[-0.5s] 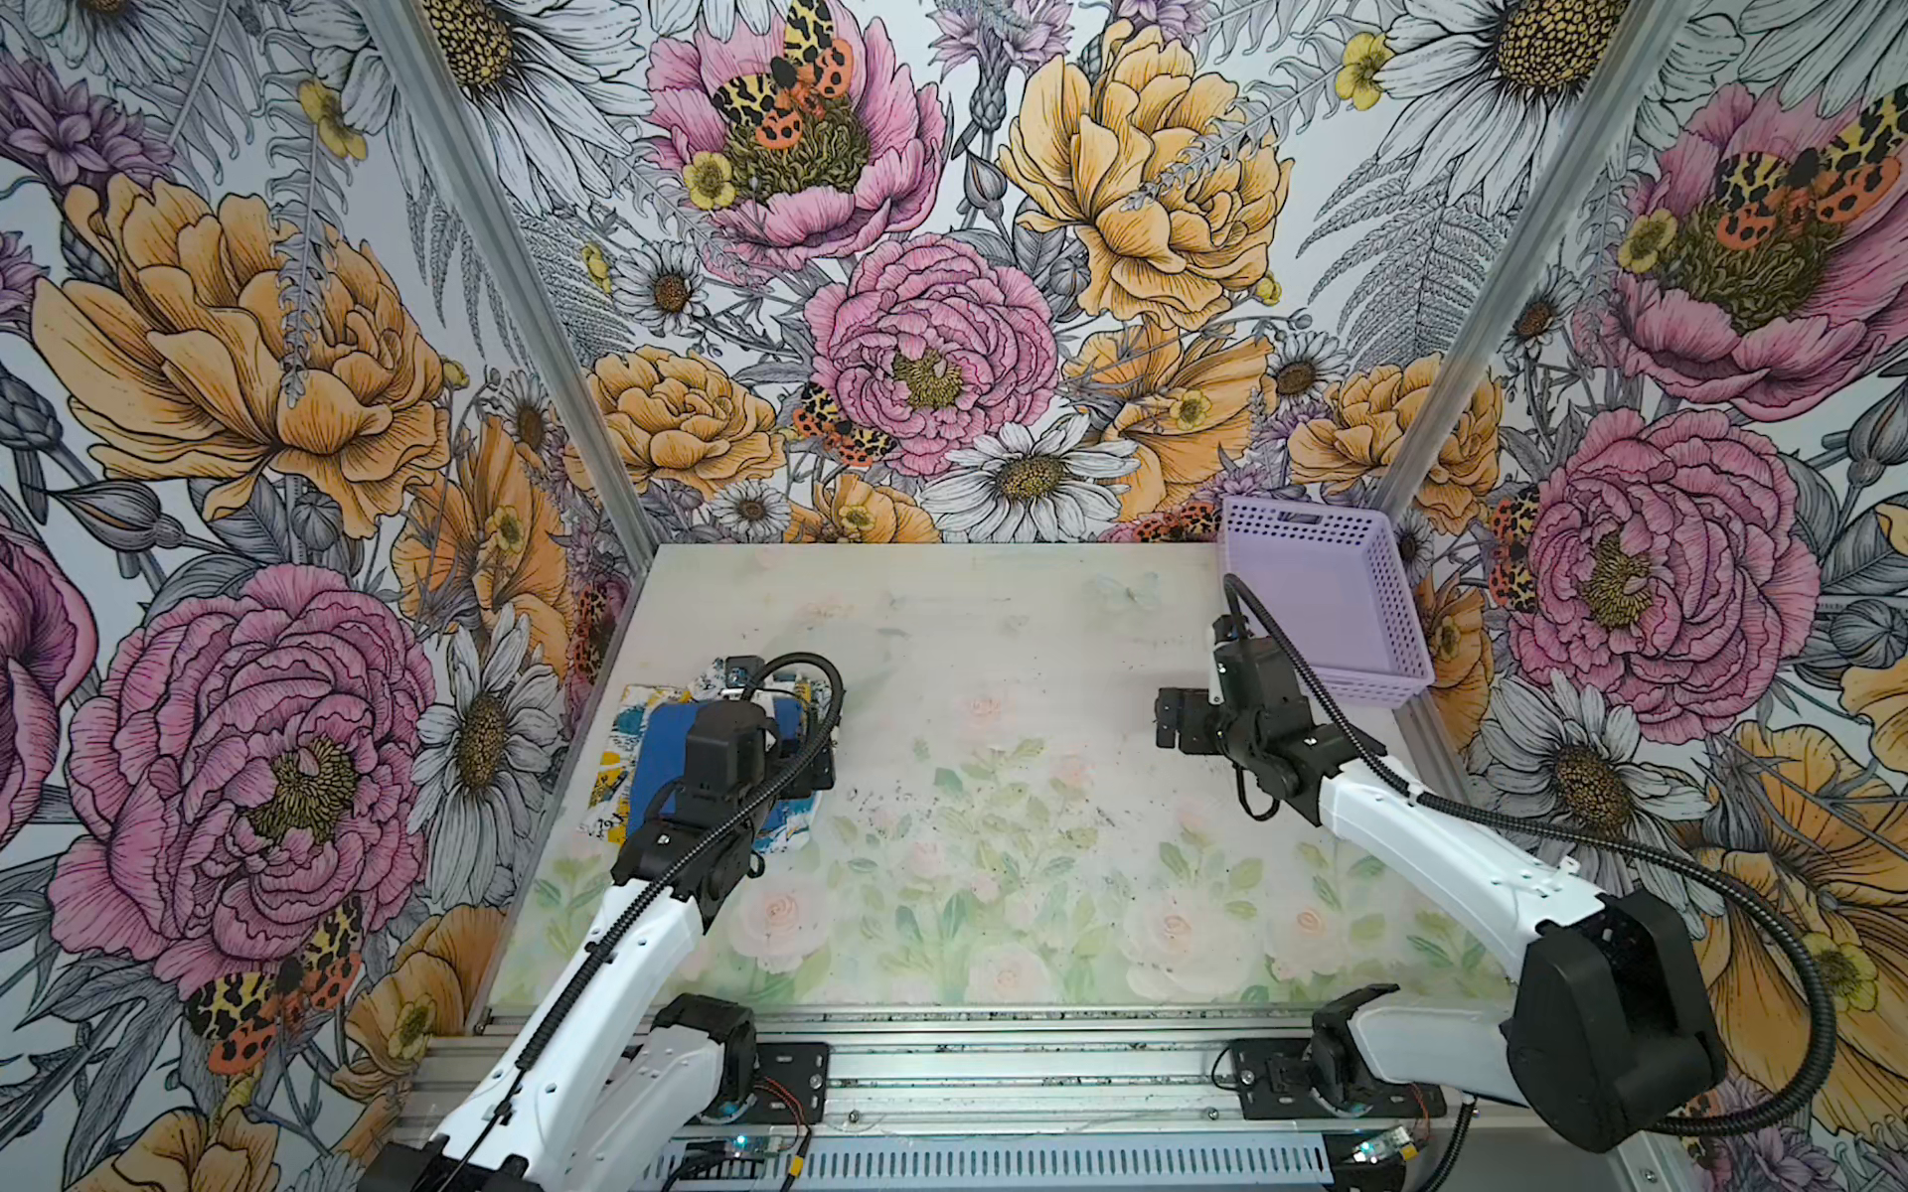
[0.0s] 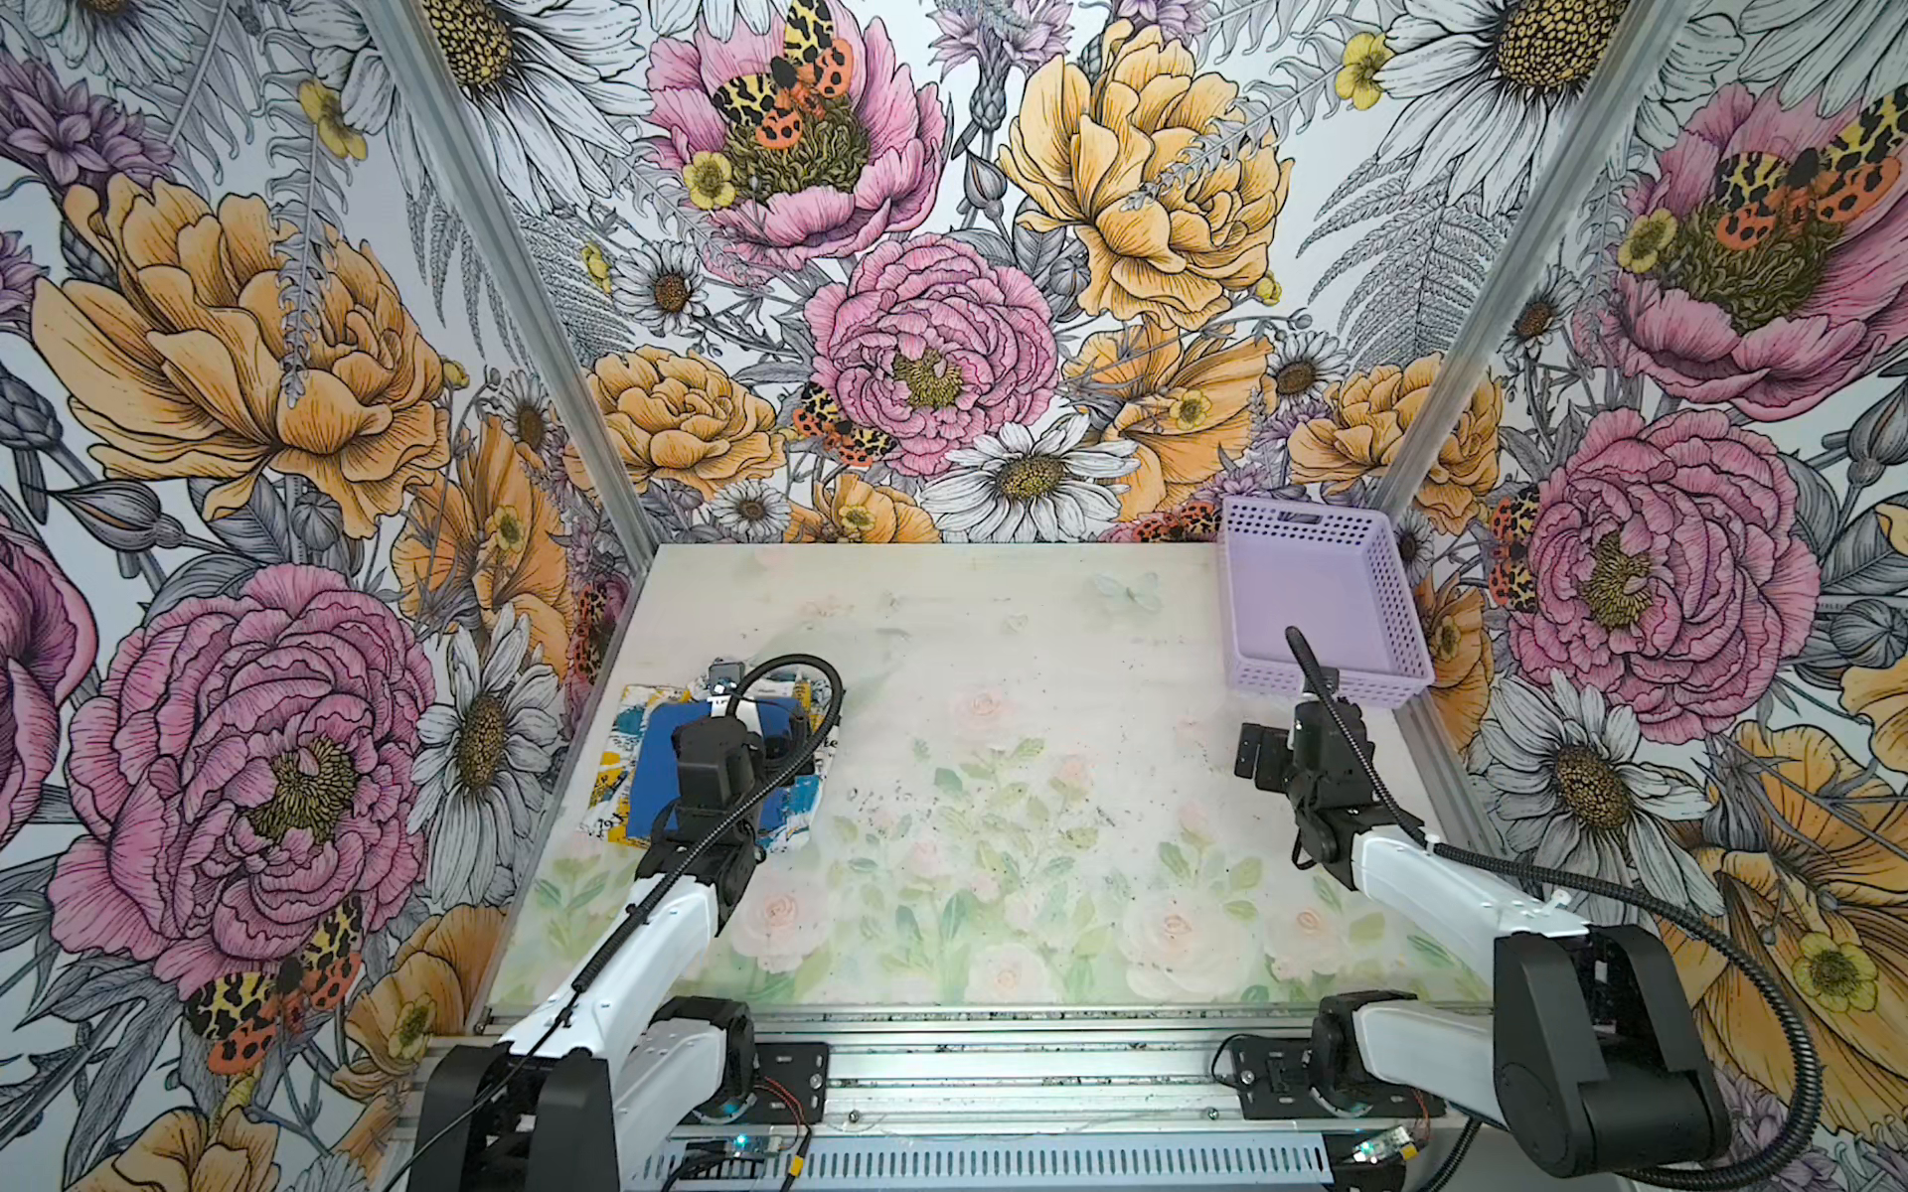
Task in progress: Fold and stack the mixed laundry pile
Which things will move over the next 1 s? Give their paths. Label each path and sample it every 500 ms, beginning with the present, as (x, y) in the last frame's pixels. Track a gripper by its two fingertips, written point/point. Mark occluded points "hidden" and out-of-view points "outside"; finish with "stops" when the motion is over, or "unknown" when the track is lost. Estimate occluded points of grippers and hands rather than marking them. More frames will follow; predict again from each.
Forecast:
robot's right gripper: (1254, 731)/(1332, 744) (1266, 694)/(1344, 709) (1251, 697)/(1326, 708)

